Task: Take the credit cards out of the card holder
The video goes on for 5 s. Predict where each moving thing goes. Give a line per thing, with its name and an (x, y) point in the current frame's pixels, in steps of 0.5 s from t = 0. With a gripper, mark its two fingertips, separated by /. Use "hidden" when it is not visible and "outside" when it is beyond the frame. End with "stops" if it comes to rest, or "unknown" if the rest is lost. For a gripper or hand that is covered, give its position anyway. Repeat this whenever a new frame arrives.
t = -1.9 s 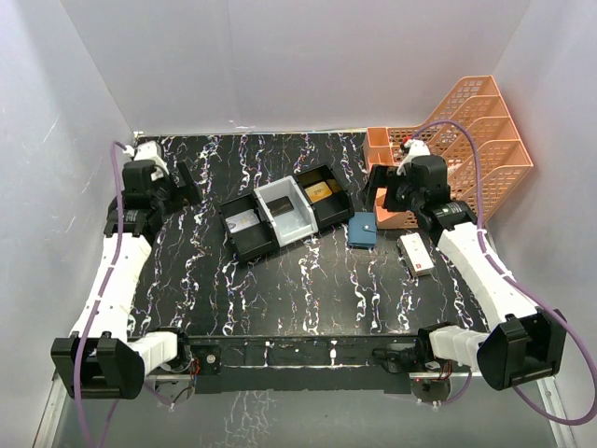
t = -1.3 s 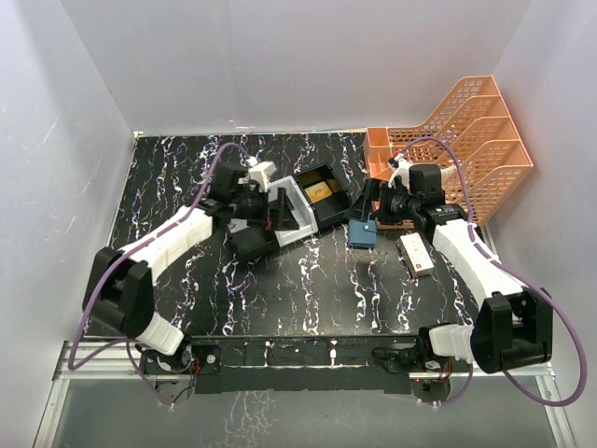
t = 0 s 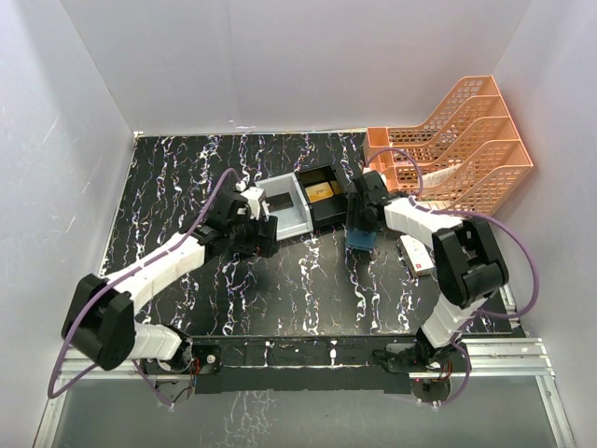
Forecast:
blue card holder: (361, 232) (361, 243) (360, 254) (337, 268) (321, 275) stops
black and white three-compartment tray: (285, 208) (285, 208) (285, 208) (285, 208) (285, 208) (285, 208) (285, 211) (290, 221) stops
robot's left gripper: (252, 242)/(278, 249) (245, 238)/(273, 244) (234, 235)/(264, 235) (244, 236)/(272, 238) (252, 252)/(277, 251) (243, 253)/(270, 249) (241, 255)/(268, 252) (247, 256)/(273, 253) (249, 264)/(275, 260) (253, 261)/(279, 259) (257, 261)/(282, 259)
robot's right gripper: (351, 228)/(366, 229) (349, 238)/(371, 239) (367, 242)/(393, 250) (341, 262)/(354, 263) (318, 261)/(338, 257) (297, 206)/(319, 202) (294, 222)/(316, 217) (305, 238)/(326, 235) (306, 242)/(327, 243) (312, 233)/(335, 234) (316, 249)/(339, 252)

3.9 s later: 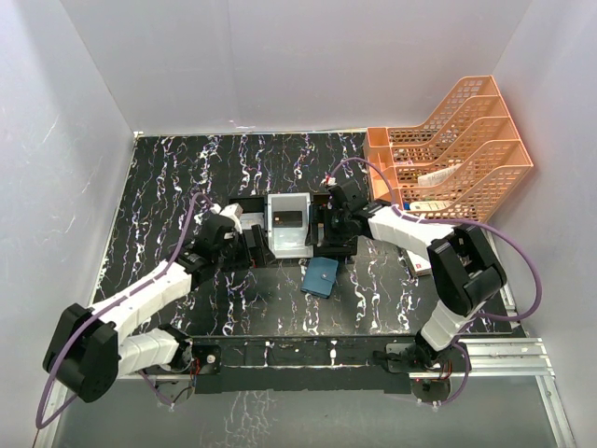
blue card holder: (319, 276) (319, 276) (319, 276) (319, 276) (319, 276) (314, 280) (307, 290) stops
robot's left gripper: (249, 262)/(275, 258) (252, 263)/(277, 260) (257, 261)/(282, 259) (256, 260)/(281, 260) (255, 260)/(279, 259) (263, 279)/(280, 275) (280, 292)/(290, 290) (295, 299)/(298, 298) stops
robot's right gripper: (306, 243)/(327, 243) (311, 233)/(334, 234) (316, 249)/(339, 253) (316, 246)/(339, 249) (321, 261)/(341, 264) (318, 272)/(327, 272) (307, 284)/(313, 283) (307, 283)/(313, 282) (307, 282)/(321, 279) (302, 285)/(311, 284) (310, 288)/(319, 286)

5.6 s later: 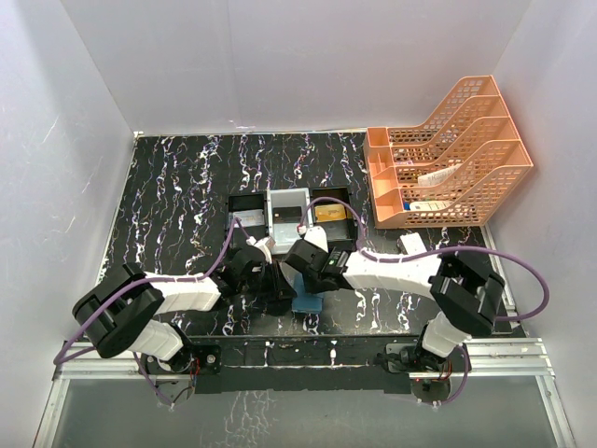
blue card holder: (308, 293) (320, 303) (326, 307) (324, 307) (316, 307) (310, 303) (304, 297) (300, 296) (297, 294) stops
robot's left gripper: (294, 294)/(295, 294) (292, 292)/(292, 292) (289, 291)/(300, 289) (303, 300)/(312, 298) (307, 303)/(308, 303) (301, 296)/(301, 296) (295, 291)/(295, 291) (292, 290)/(292, 290) (287, 288)/(287, 288) stops
robot's right gripper: (312, 286)/(312, 286) (317, 293)/(317, 293) (327, 299)/(333, 298) (336, 303)/(343, 304) (324, 305)/(329, 306) (318, 292)/(329, 293) (304, 297)/(315, 297) (304, 292)/(308, 292) (309, 292)/(310, 292) (317, 295)/(325, 294) (314, 296)/(318, 296)

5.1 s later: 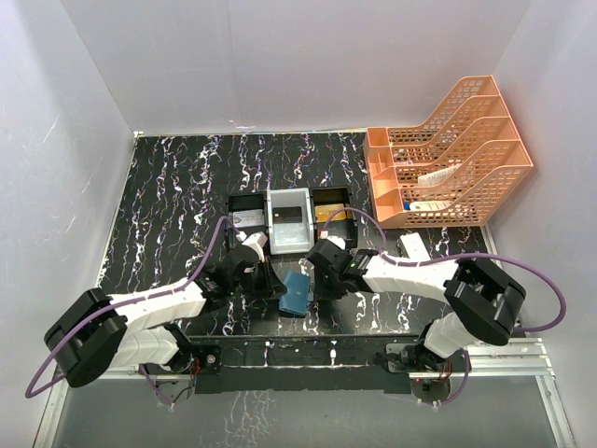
blue card holder: (295, 294) (290, 291) (289, 291) (290, 292) (296, 292) (298, 292) (298, 292) (298, 292) (300, 293) (303, 295) (307, 295)
robot's left gripper: (285, 288)/(285, 288) (263, 283)/(285, 281) (253, 275)/(276, 272) (253, 274)/(275, 271) (269, 279)/(287, 278) (282, 290)/(293, 290) (283, 293)/(292, 292) (303, 291)/(307, 291) (310, 300)/(318, 300) (317, 303)/(323, 304) (319, 303)/(328, 306)
robot's right gripper: (315, 297)/(317, 297) (309, 287)/(309, 287) (291, 281)/(291, 281) (295, 287)/(295, 287) (328, 293)/(328, 293) (331, 293)/(331, 293) (330, 293)/(330, 293) (328, 292)/(329, 292) (328, 275)/(338, 277) (318, 269)/(321, 270) (322, 277)/(324, 277)

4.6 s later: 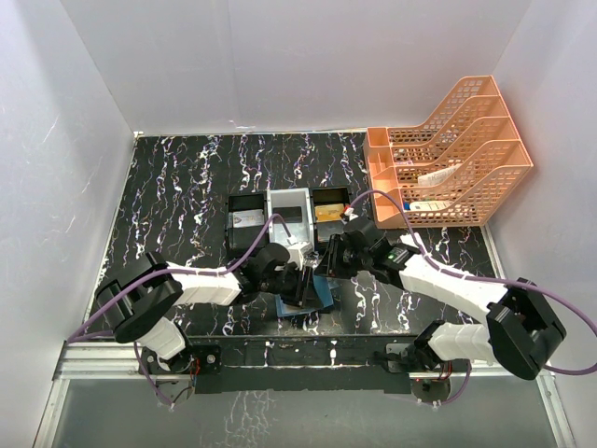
robot's left gripper: (318, 305)/(323, 307) (322, 302)/(330, 305) (324, 305)/(327, 307) (324, 305)/(326, 307) (316, 297)/(322, 300) (292, 292)/(303, 294) (292, 294)/(299, 295) (286, 293)/(297, 294) (291, 294)/(299, 294) stops
robot's right gripper: (316, 272)/(318, 272) (327, 280)/(328, 280) (329, 271)/(331, 272) (317, 278)/(318, 278) (319, 284)/(320, 285) (314, 287)/(317, 288) (309, 295)/(310, 295) (310, 297)/(310, 297) (313, 302)/(313, 302) stops

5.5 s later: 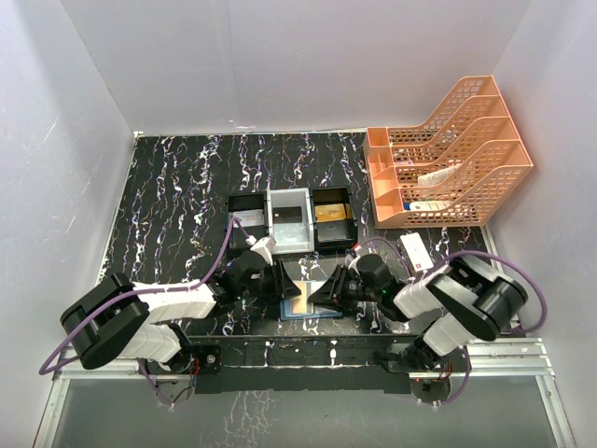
robot's left gripper: (295, 293)/(301, 293) (296, 294)/(301, 293) (295, 293)/(302, 293) (290, 292)/(301, 291) (289, 293)/(298, 292) (281, 289)/(296, 287) (293, 291)/(306, 289) (307, 294)/(315, 293) (315, 291)/(324, 290) (310, 279)/(321, 280) (273, 281)/(294, 278)
robot's right gripper: (309, 299)/(312, 301) (315, 285)/(316, 286) (312, 289)/(312, 289) (310, 288)/(310, 288) (309, 288)/(309, 288) (309, 288)/(309, 288) (309, 288)/(309, 288) (310, 290)/(312, 290) (333, 278)/(337, 279) (328, 271)/(332, 273) (312, 285)/(318, 286)

